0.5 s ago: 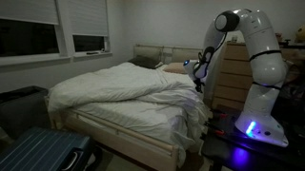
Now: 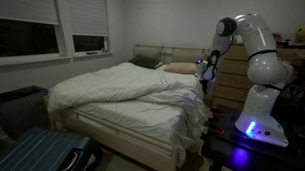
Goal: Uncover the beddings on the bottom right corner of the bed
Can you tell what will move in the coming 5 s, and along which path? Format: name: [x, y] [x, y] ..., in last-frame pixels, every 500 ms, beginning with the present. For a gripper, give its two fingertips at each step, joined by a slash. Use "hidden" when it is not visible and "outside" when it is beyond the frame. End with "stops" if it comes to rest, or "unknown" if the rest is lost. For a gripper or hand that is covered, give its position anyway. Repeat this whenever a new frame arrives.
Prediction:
gripper: [206, 88]/[206, 94] [202, 89]/[203, 94] [190, 94]/[192, 99] [185, 98]/[188, 103] [187, 100]/[187, 102] [186, 100]/[186, 101] [182, 93]/[182, 93] [179, 83]/[179, 84] [176, 79]/[175, 80] [177, 81]/[176, 81] [175, 80]/[174, 80]

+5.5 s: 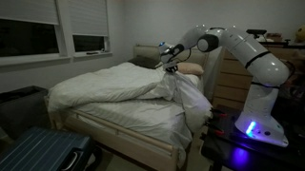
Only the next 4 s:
gripper: [175, 74]/[173, 74] [175, 69]/[174, 69] [175, 67]/[174, 67] [176, 69]/[172, 69] [178, 69]/[171, 70] [185, 75]/[177, 78] [189, 74]/[181, 77] [188, 72]/[180, 75] [193, 73]/[184, 75]

